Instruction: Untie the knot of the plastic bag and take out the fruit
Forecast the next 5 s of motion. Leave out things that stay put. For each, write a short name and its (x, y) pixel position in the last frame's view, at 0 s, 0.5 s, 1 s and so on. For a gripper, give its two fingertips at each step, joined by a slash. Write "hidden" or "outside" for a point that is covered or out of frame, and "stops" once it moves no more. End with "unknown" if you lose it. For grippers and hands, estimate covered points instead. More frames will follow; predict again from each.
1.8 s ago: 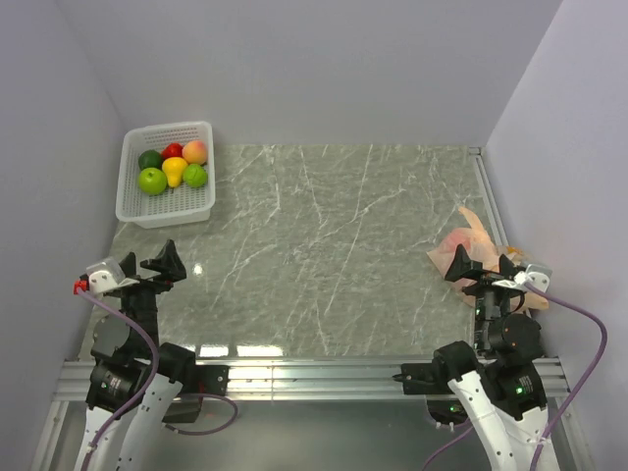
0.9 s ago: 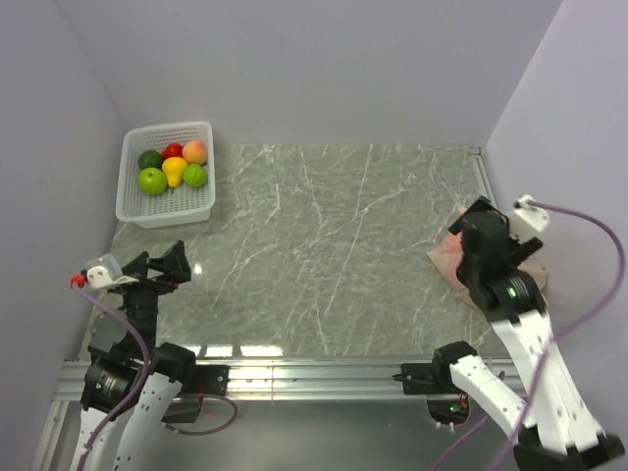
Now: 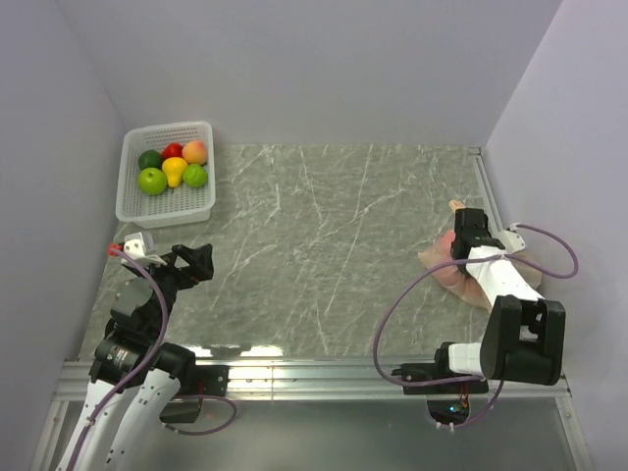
translucent orange plastic bag: (475, 265) (375, 269) (324, 277) (317, 280) (317, 280) (316, 277) (318, 258) (309, 265) (303, 270) (307, 262) (308, 262)
robot's left gripper: (176, 252)/(209, 244) (180, 252)/(213, 245) (231, 260)/(258, 255) (287, 271)/(313, 272) (313, 272)/(317, 272) (304, 280)/(304, 280) (254, 261)/(254, 261) (253, 266)/(253, 266) (250, 268)/(250, 268) (239, 267)/(239, 267) (236, 258)/(266, 251)
robot's right gripper: (468, 265)/(468, 265) (376, 253)/(376, 253) (294, 267)/(321, 259) (340, 233)/(364, 229) (330, 253)/(352, 255) (336, 256)/(336, 256) (392, 237)/(392, 237) (338, 245)/(358, 236) (324, 283)/(331, 274) (351, 254)/(351, 254) (358, 246)/(358, 246)

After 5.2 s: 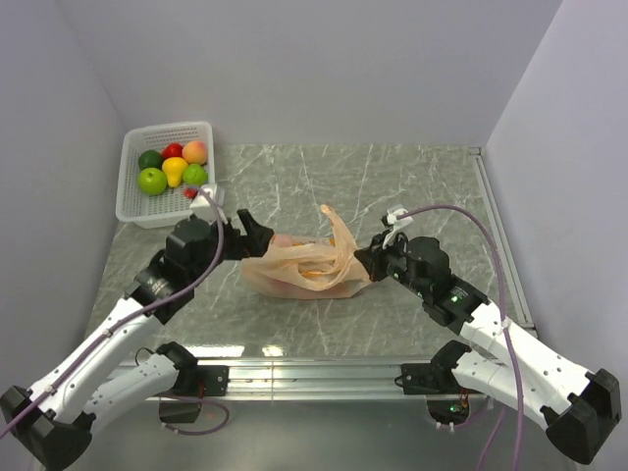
translucent orange plastic bag: (307, 266) (309, 266) (308, 263) (300, 264) (303, 269) (301, 277) (297, 281) (301, 261) (303, 264) (308, 265) (314, 261)
robot's left gripper: (241, 232)/(272, 231) (294, 244)/(320, 266) (278, 234)/(278, 234) (243, 217)/(243, 217) (242, 264)/(242, 264) (230, 265)/(231, 265) (229, 263)/(229, 263) (229, 239)/(241, 236) (234, 236)/(256, 229) (294, 249)/(310, 250) (297, 250)/(311, 249)
robot's right gripper: (355, 252)/(355, 252) (353, 252)/(353, 252) (364, 245)/(364, 245) (366, 246)/(372, 245) (339, 234)/(368, 217) (291, 276)/(310, 251) (296, 282)/(305, 272) (320, 242)/(320, 242) (313, 238)/(313, 238) stops

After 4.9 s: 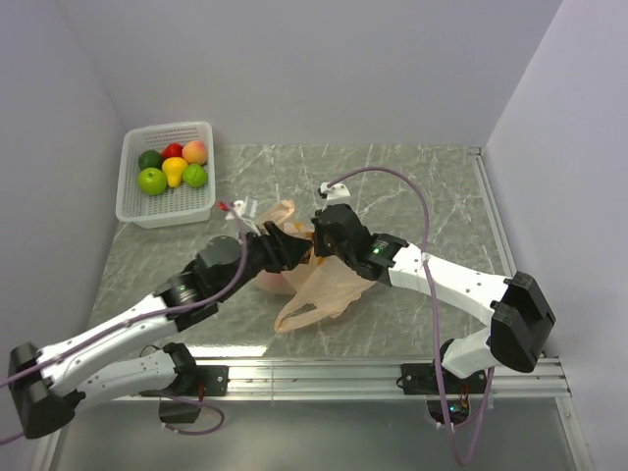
translucent orange plastic bag: (310, 265) (325, 250) (328, 249) (327, 254) (326, 257) (329, 254) (339, 248) (342, 248) (341, 253) stops
brown longan bunch with leaves: (309, 252) hidden hidden hidden (335, 245) (340, 245) (351, 244) stops
round red fruit: hidden (319, 232) hidden hidden hidden hidden hidden (332, 233) (325, 237) (324, 239) hidden
robot's left gripper: (297, 242)/(311, 242) (271, 290)/(286, 286) (261, 280)/(287, 273) (286, 255)/(311, 257) (310, 259)/(333, 265) (301, 251)/(327, 250) (276, 244)/(305, 237) (313, 241)/(328, 237) (318, 226)/(342, 222) (230, 225)/(265, 216) (322, 231)/(332, 230)
robot's right gripper: (314, 236)/(314, 236) (350, 219)/(350, 219) (332, 221)/(362, 220) (337, 238)/(367, 239) (343, 243)/(373, 245) (363, 246)/(364, 247) (379, 249)/(379, 249) (369, 242)/(369, 242) stops

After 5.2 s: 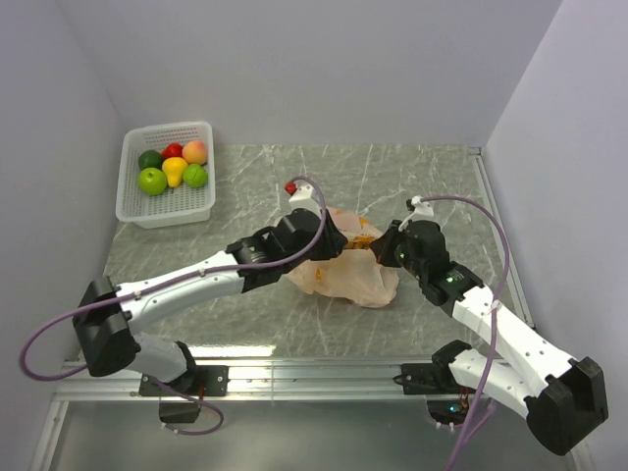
translucent orange plastic bag: (341, 256) (340, 257) (346, 261) (346, 266) (337, 272) (332, 274) (328, 274) (329, 272) (325, 275) (316, 277) (311, 267)
brown longan bunch with leaves: (351, 244) (353, 245) (353, 252) (349, 256) hidden hidden (330, 261) hidden (319, 266) (311, 271) (304, 265)
robot's left gripper: (338, 240)/(346, 239) (342, 248)/(350, 248) (338, 257)/(348, 257) (305, 279)/(311, 278) (286, 279)/(294, 279) (284, 283)/(294, 283) (281, 278)/(297, 277) (281, 278)/(297, 276) (278, 274)/(295, 270) (281, 273)/(300, 266) (269, 263)/(294, 255)
robot's right gripper: (371, 244)/(371, 244) (370, 244)/(370, 244) (373, 244)/(373, 244) (405, 240)/(406, 241) (337, 219)/(362, 215) (314, 268)/(316, 268) (327, 291)/(347, 288) (323, 239)/(349, 238) (343, 301)/(344, 300) (349, 320)/(351, 319) (330, 289)/(346, 285)

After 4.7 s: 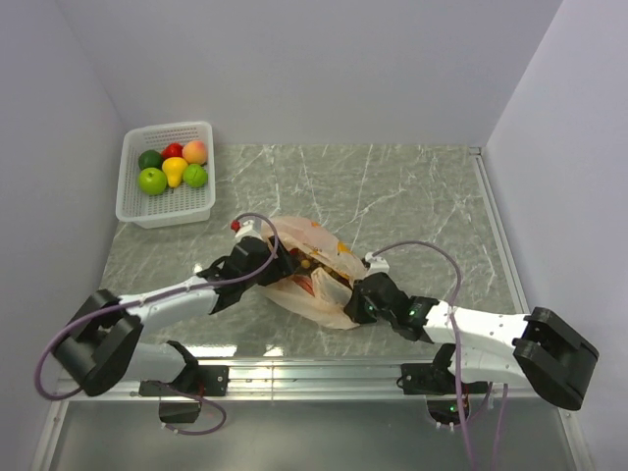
translucent orange plastic bag: (314, 272) (309, 265) (305, 260) (305, 260) (306, 262) (309, 266) (309, 266) (311, 265) (311, 264) (307, 258) (304, 255)
brown longan bunch with leaves: (309, 267) (302, 265) (296, 263) (296, 263) (303, 263) (325, 263) (328, 263) (325, 263) (315, 260) (295, 252) (305, 266)
watermelon slice: (306, 286) hidden hidden hidden hidden (313, 282) (313, 281) (313, 281) (314, 280) (314, 275) (318, 269)
robot's left gripper: (279, 271)/(299, 263) (263, 261)/(290, 254) (255, 258)/(283, 250) (258, 261)/(286, 253) (267, 264)/(293, 255) (290, 269)/(314, 260) (306, 268)/(325, 261) (319, 262)/(319, 262) (298, 252)/(298, 252) (288, 231)/(288, 231) (299, 261)/(299, 261)
robot's right gripper: (345, 309)/(347, 309) (324, 279)/(346, 272) (323, 261)/(344, 252) (311, 271)/(331, 262) (317, 272)/(317, 272) (336, 296)/(336, 296) (333, 291)/(333, 291) (334, 293)/(334, 293) (361, 279)/(361, 279) (346, 288)/(346, 288) (355, 257)/(355, 257)

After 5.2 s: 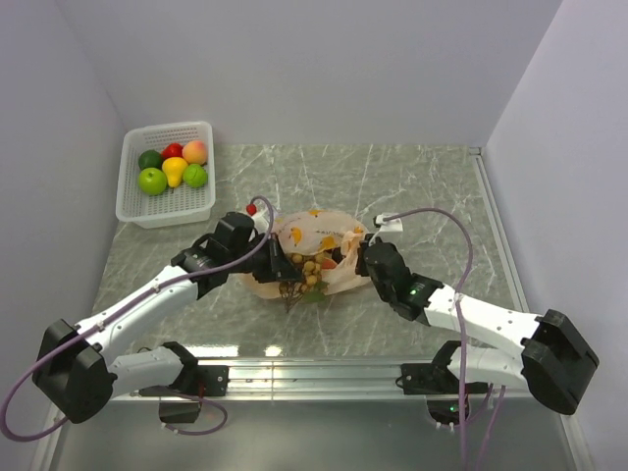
brown longan bunch with leaves: (305, 276) (318, 260) (286, 222) (190, 205) (164, 201) (158, 201) stops
robot's left gripper: (299, 276)/(299, 276) (312, 294)/(312, 294) (278, 160)/(278, 160) (158, 181)/(165, 175) (136, 190)/(159, 165) (246, 200)/(273, 194) (317, 264)/(332, 269) (280, 243)/(310, 242) (284, 239)/(313, 239) (280, 245)/(309, 243) (280, 254)/(309, 253)
robot's right gripper: (359, 249)/(359, 249) (357, 240)/(357, 240) (360, 266)/(360, 266) (362, 268)/(362, 268) (350, 263)/(350, 263) (356, 261)/(356, 261) (360, 262)/(360, 262) (358, 268)/(358, 268) (347, 275)/(347, 275) (347, 274)/(347, 274) (348, 264)/(348, 264)

